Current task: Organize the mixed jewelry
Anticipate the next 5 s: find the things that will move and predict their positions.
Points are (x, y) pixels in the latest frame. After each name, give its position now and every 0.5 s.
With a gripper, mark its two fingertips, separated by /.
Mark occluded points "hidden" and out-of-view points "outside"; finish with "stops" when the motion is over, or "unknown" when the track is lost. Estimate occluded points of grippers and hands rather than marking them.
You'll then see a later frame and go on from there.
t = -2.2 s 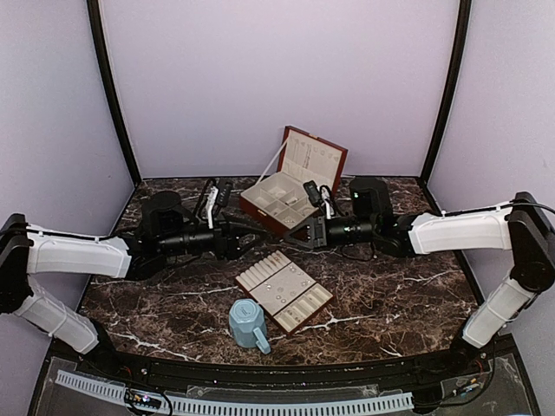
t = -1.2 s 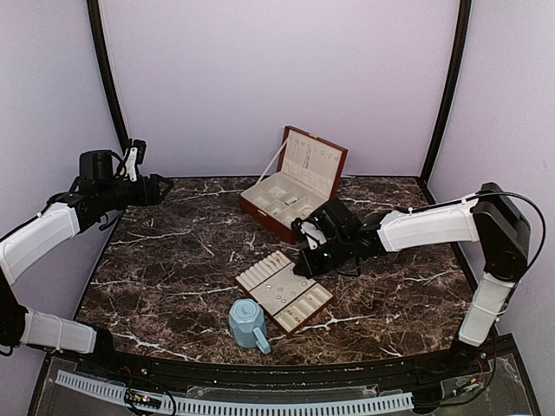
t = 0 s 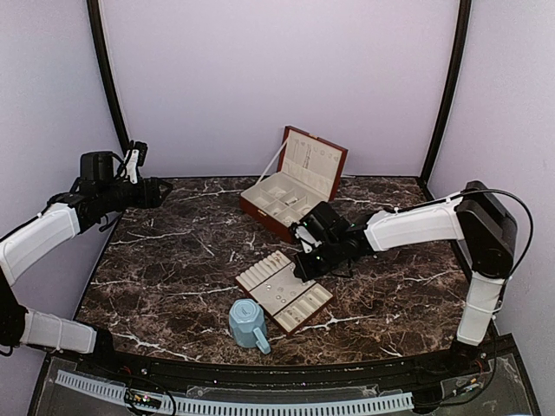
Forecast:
robot's left gripper: (153, 185)/(171, 187) (153, 185)/(171, 187) (153, 185)/(171, 187) (153, 185)/(171, 187) (151, 186)/(170, 188) (142, 185)/(162, 187) stops
robot's right gripper: (296, 275)/(297, 274) (293, 274)/(294, 274) (291, 276)/(292, 275) (283, 275)/(293, 270) (285, 258)/(290, 255) (329, 242)/(335, 242) (369, 246)/(377, 246) (379, 243)/(387, 244) (375, 238)/(383, 240) (377, 241)/(382, 242) (380, 240)/(381, 240)

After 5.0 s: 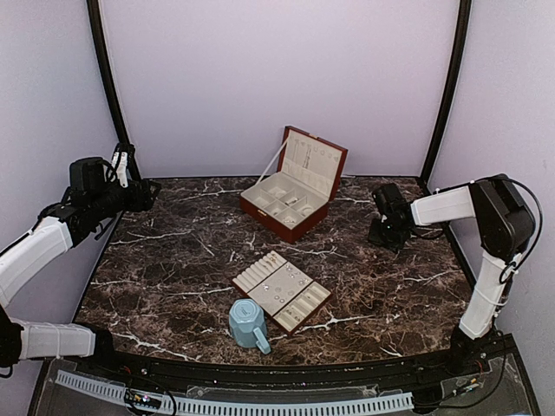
robot's left gripper: (138, 184)/(160, 186) (179, 192)/(196, 196) (263, 215)/(277, 215) (291, 223)/(302, 222) (293, 230)/(300, 230) (295, 228)/(298, 228) (295, 229)/(296, 229) (289, 233)/(290, 233) (270, 227)/(280, 228) (252, 221)/(265, 221) (249, 220)/(261, 220)
robot's right gripper: (380, 240)/(381, 240) (374, 226)/(375, 227) (331, 219)/(332, 219) (304, 217)/(304, 217) (298, 217)/(298, 217) (295, 219)/(296, 218) (293, 221)/(295, 220) (295, 209)/(309, 207) (323, 223)/(334, 224) (316, 228)/(326, 228) (311, 235)/(319, 234)

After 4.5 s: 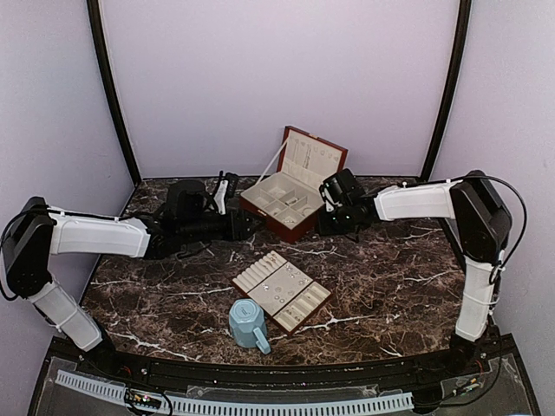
robot's left gripper: (252, 221)/(265, 221) (249, 220)/(261, 220) (248, 220)/(261, 220) (247, 223)/(260, 222) (242, 214)/(256, 219) (269, 201)/(286, 219) (284, 193)/(298, 208) (286, 194)/(294, 202) (287, 195)/(292, 199) (288, 196)/(290, 198) (288, 201)/(290, 202)
robot's right gripper: (316, 228)/(326, 228) (311, 235)/(319, 234) (310, 235)/(315, 234) (312, 234)/(312, 234) (311, 220)/(312, 220) (299, 196)/(300, 197) (290, 189)/(290, 190) (288, 190)/(288, 191) stops

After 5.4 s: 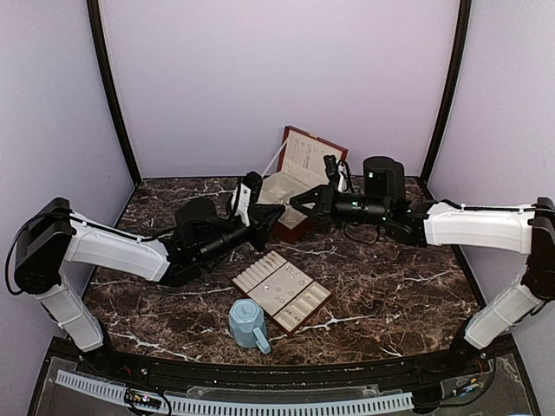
robot's left gripper: (282, 207)/(283, 208) (272, 234)/(273, 235) (264, 258)/(264, 259) (278, 265)/(278, 266) (286, 267)/(286, 268) (287, 269)/(287, 270) (287, 271)/(286, 272) (287, 270)/(287, 271) (286, 271)/(286, 272) (284, 263)/(284, 275) (262, 247)/(266, 268)
robot's right gripper: (291, 202)/(294, 205) (303, 218)/(308, 220) (299, 239)/(304, 241) (293, 249)/(300, 250) (287, 261)/(294, 260) (287, 268)/(292, 267) (286, 270)/(291, 269) (287, 273)/(291, 272) (287, 273)/(290, 272) (287, 269)/(288, 269) (291, 272)/(292, 271)

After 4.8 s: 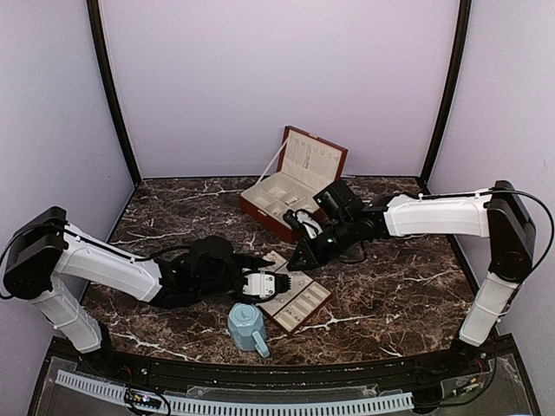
robot's left gripper: (273, 262)/(273, 281) (243, 216)/(254, 237) (180, 174)/(197, 178) (171, 176)/(187, 179) stops
robot's right gripper: (289, 269)/(290, 268) (293, 274)/(294, 273) (296, 281)/(297, 280) stops

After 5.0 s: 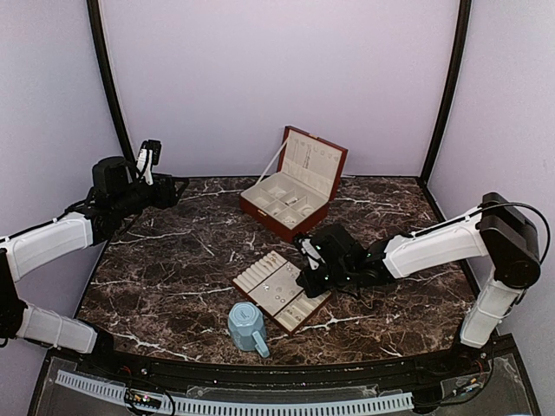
robot's right gripper: (298, 281)/(299, 281) (298, 284)/(299, 283) (297, 283)/(298, 283) (299, 283)/(300, 282) (302, 283)/(303, 282) (306, 285)/(308, 284) (310, 288)/(318, 283) (306, 274)/(312, 271) (306, 282)/(307, 282) stops

